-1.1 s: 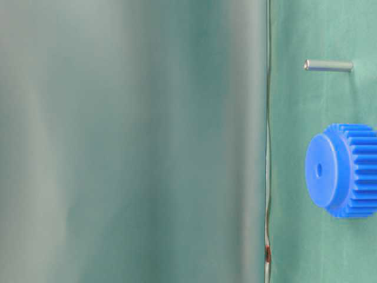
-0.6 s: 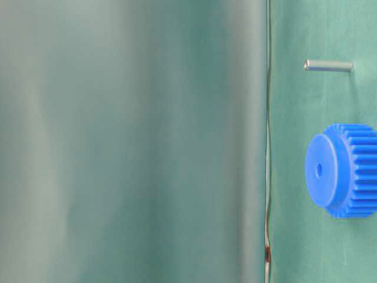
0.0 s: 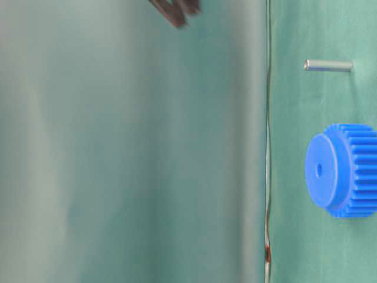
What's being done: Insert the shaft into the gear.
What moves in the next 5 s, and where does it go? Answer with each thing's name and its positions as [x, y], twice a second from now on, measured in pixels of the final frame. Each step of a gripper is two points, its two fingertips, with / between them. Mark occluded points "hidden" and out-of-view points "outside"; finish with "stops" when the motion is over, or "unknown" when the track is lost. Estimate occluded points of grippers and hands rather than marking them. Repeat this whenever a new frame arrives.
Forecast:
silver metal shaft: [329, 65] [329, 65] [329, 65] [330, 65] [330, 65] [274, 81] [269, 129] [272, 169] [296, 170] [328, 170] [333, 170]
black robot gripper: [196, 13]/[182, 27] [273, 53]/[253, 56] [291, 60]/[277, 62] [310, 68]/[300, 69] [321, 71]/[314, 73] [263, 86]/[257, 87] [258, 134]/[253, 135] [260, 175]/[256, 176] [283, 176]/[278, 176] [314, 176]/[308, 176] [319, 176]/[313, 177]

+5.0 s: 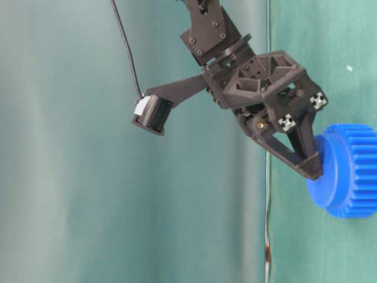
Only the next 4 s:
black robot gripper: [319, 176]/[313, 177] [326, 182]/[300, 171] [202, 162]/[197, 161] outside outside outside outside outside outside

